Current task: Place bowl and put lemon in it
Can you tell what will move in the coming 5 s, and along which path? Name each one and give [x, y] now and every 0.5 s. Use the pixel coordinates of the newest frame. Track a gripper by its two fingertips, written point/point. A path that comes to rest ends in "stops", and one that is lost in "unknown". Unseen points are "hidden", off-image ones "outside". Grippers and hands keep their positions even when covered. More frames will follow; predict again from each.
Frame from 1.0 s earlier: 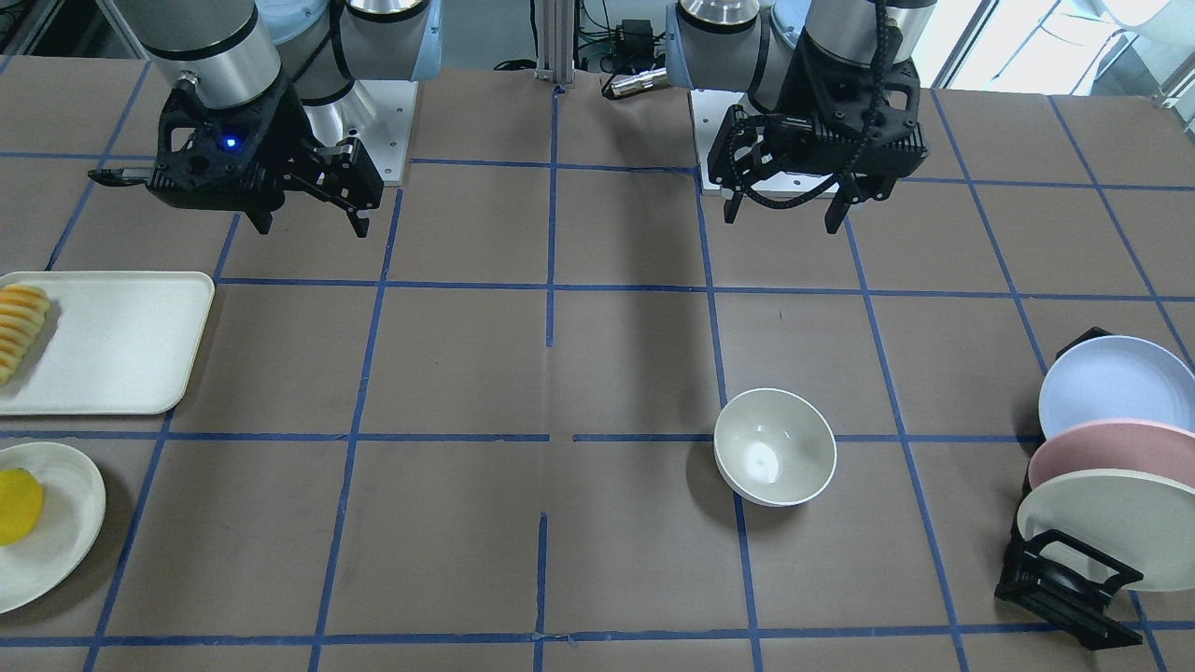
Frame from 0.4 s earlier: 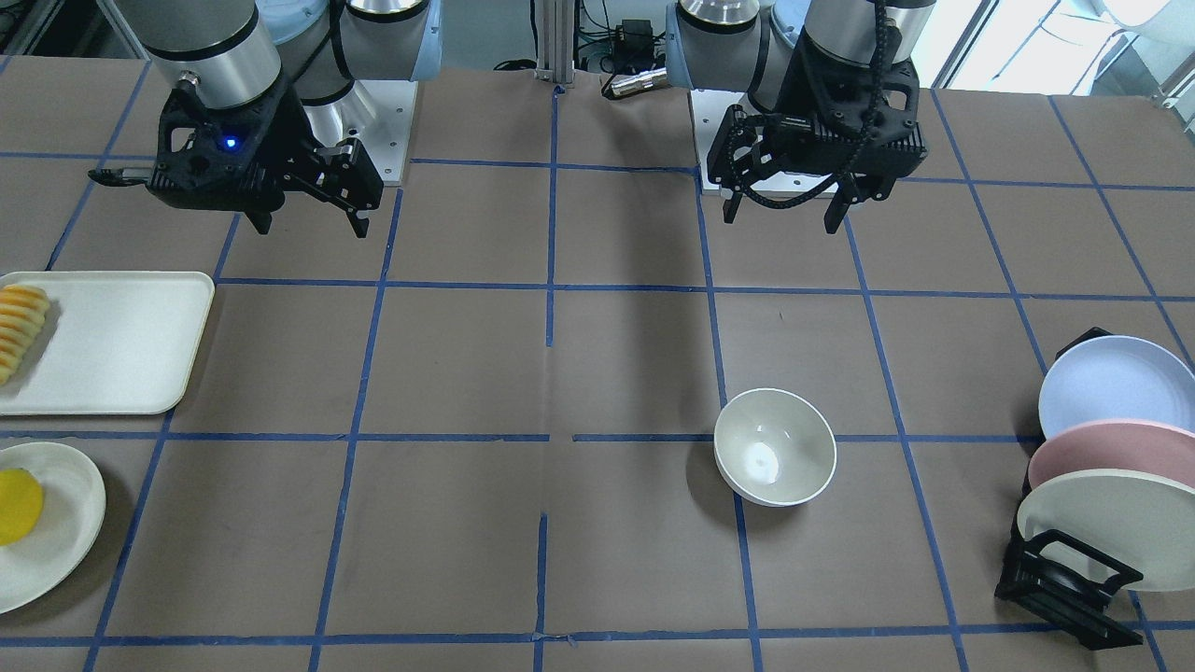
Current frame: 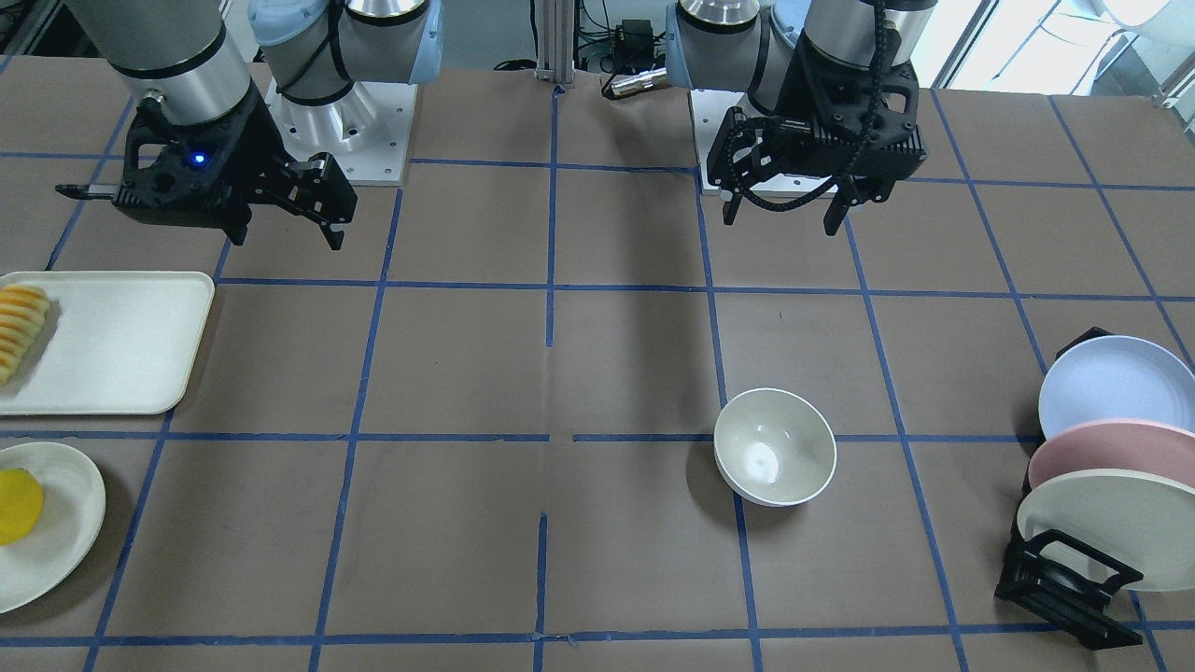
white bowl: [775, 446] [775, 446] [775, 446] [775, 446] [776, 445] [770, 442] [758, 438] [697, 433] [614, 427] [551, 422] [551, 422]
yellow lemon: [9, 506] [9, 506] [9, 506] [9, 506] [9, 506] [9, 506] [9, 506] [15, 491] [23, 469] [50, 447] [147, 424]
robot's left gripper: [822, 231]/[730, 221] [819, 258]/[729, 248] [849, 357]/[771, 355] [874, 442]/[806, 441] [858, 451]/[812, 450] [827, 454]/[827, 454] [821, 449]/[821, 449] [721, 441]/[721, 441] [623, 429]/[623, 429] [605, 425]/[605, 425] [650, 409]/[602, 410]
robot's right gripper: [336, 244]/[247, 239] [255, 279]/[168, 267] [118, 341]/[29, 333] [35, 425]/outside [2, 472]/outside [32, 494]/outside [38, 507]/outside [25, 503]/outside [24, 471]/outside [93, 438]/[31, 433] [236, 410]/[174, 403]

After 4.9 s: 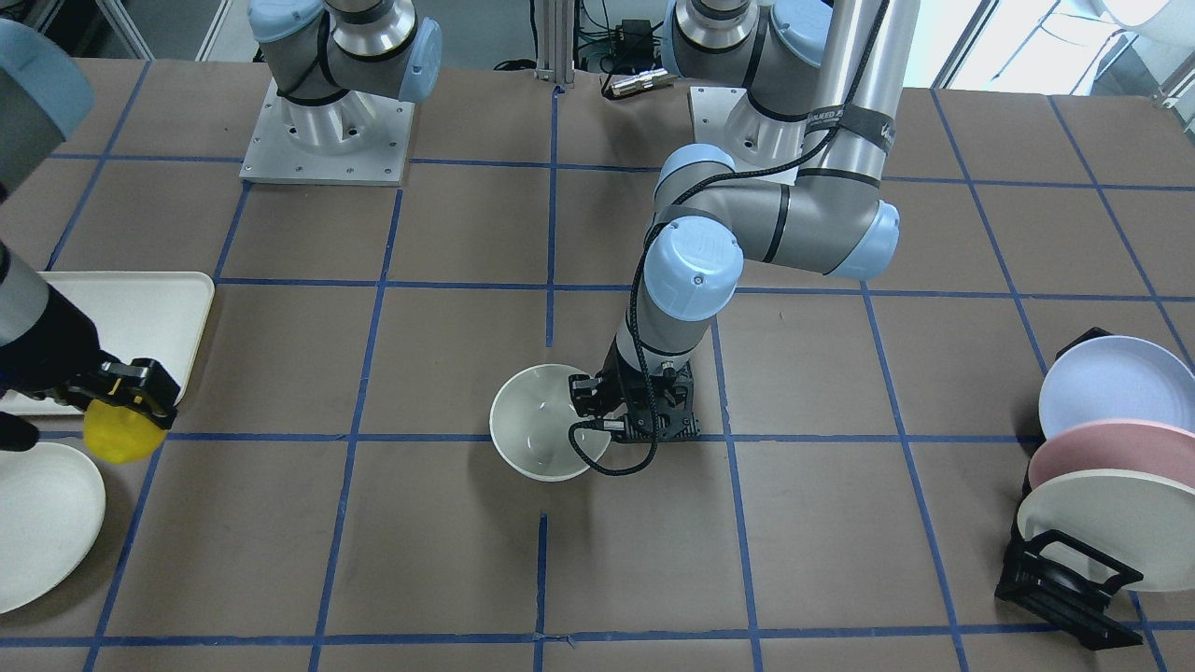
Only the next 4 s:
yellow lemon: [123, 427] [294, 402] [454, 381] [500, 400] [546, 420] [552, 423] stops
robot's left gripper: [642, 414]/[600, 416] [709, 310]/[626, 306] [742, 233]/[652, 227] [848, 239]/[756, 235] [867, 239]/[776, 236] stops
robot's right gripper: [213, 414]/[152, 406] [374, 386]/[315, 379] [489, 374]/[434, 368] [555, 408]/[503, 404] [576, 413]/[526, 410] [578, 416]/[530, 413] [584, 416]/[517, 411] [556, 395]/[482, 386] [449, 346]/[368, 329]

